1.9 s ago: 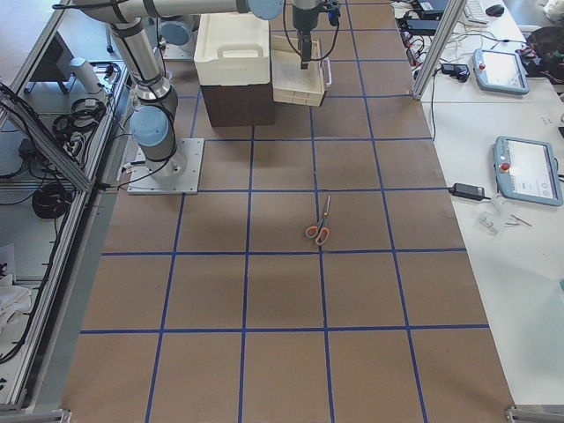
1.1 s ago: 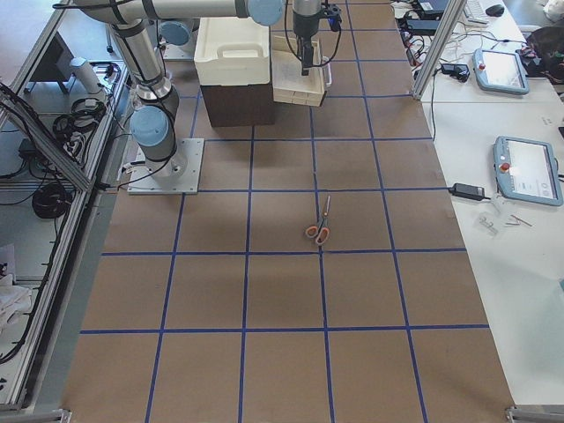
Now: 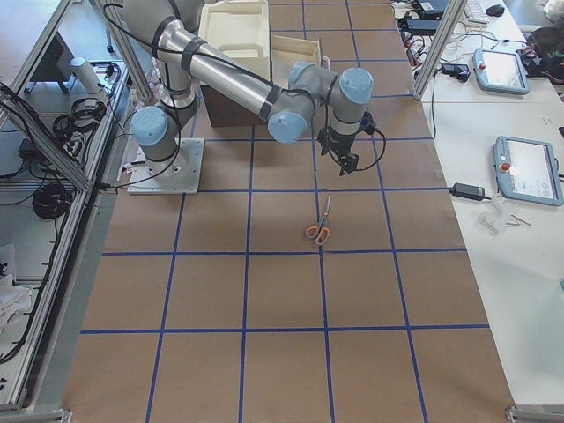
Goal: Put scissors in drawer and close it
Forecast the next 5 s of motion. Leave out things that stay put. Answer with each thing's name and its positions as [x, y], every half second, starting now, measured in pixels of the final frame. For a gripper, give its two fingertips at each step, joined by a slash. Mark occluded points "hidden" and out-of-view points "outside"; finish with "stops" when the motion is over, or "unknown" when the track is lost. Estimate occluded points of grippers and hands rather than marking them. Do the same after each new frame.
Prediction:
orange-handled scissors: [321, 224] [321, 224] [321, 224] [321, 224] [321, 224] [321, 224] [325, 216] [330, 201] [331, 135] [331, 76] [319, 65]
left gripper: [343, 174]/[324, 154] [342, 191]/[321, 176] [342, 208]/[317, 197] [340, 219]/[314, 211] [336, 224]/[312, 217] [328, 224]/[318, 221] [329, 216]/[324, 214] [333, 201]/[328, 199] [335, 134]/[329, 133] [334, 74]/[328, 74] [323, 63]/[317, 63]

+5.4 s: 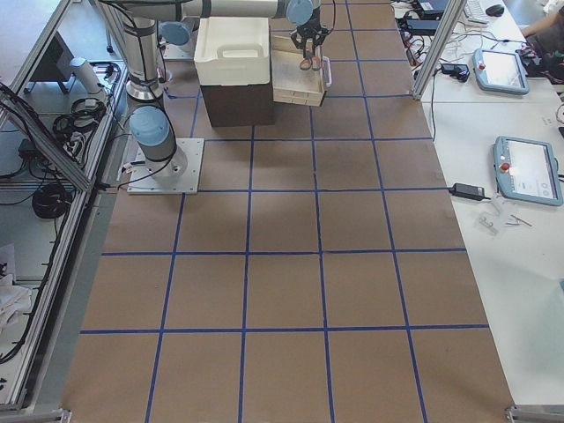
orange-handled scissors: [310, 56] [302, 64] [300, 65] [297, 66] [295, 70] [293, 73] stops
left gripper: [314, 55]/[308, 55] [306, 63]/[300, 63] [303, 64]/[297, 64] [301, 65]/[295, 65] [299, 68]/[293, 68] [298, 70]/[290, 70] [303, 66]/[287, 65] [307, 60]/[287, 56] [311, 54]/[287, 48] [313, 55]/[291, 46] [312, 60]/[296, 48]
right gripper: outside outside outside outside outside outside outside outside [330, 27]/[326, 19] [336, 36]/[332, 27] [346, 48]/[340, 38]

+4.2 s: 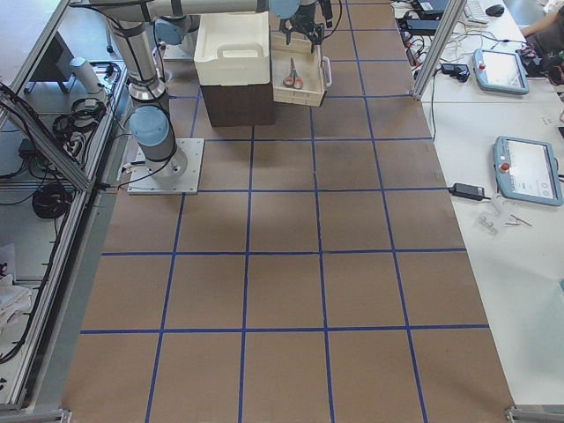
orange-handled scissors: [293, 76] [293, 76] [293, 76] [293, 76] [293, 76] [293, 76] [292, 76] [291, 75] [290, 74] [285, 73] [281, 71]
wooden drawer with white handle: [299, 71] [299, 71] [299, 71] [299, 71] [299, 71] [299, 71] [298, 70] [298, 70] [296, 69] [291, 67] [287, 66]
left gripper: [313, 52]/[287, 45] [312, 57]/[292, 47] [312, 62]/[297, 48] [307, 65]/[299, 51] [298, 67]/[298, 53] stops
right gripper: [330, 27]/[326, 19] [339, 40]/[334, 30] [349, 52]/[342, 41] [351, 68]/[346, 56] [346, 87]/[344, 74] [339, 95]/[338, 83] [333, 98]/[333, 86] [328, 98]/[327, 86] [322, 98]/[322, 86] [318, 94]/[318, 82] [313, 91]/[313, 78]

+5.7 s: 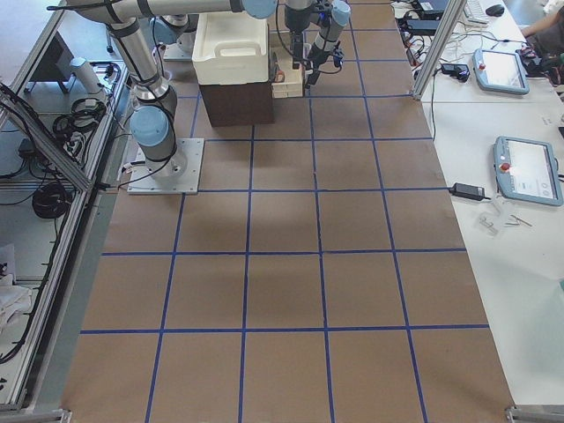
wooden drawer with white handle: [280, 65] [278, 65] [276, 65] [276, 66] [275, 67] [275, 68] [260, 68] [251, 67] stops
right gripper: [307, 88]/[307, 76] [306, 89]/[306, 77] [308, 90]/[308, 78] [309, 90]/[309, 78] [310, 88]/[310, 76] [311, 86]/[310, 74] [293, 81]/[293, 69] [284, 77]/[285, 66] [289, 65]/[289, 54] [298, 51]/[297, 40] [305, 41]/[303, 31]

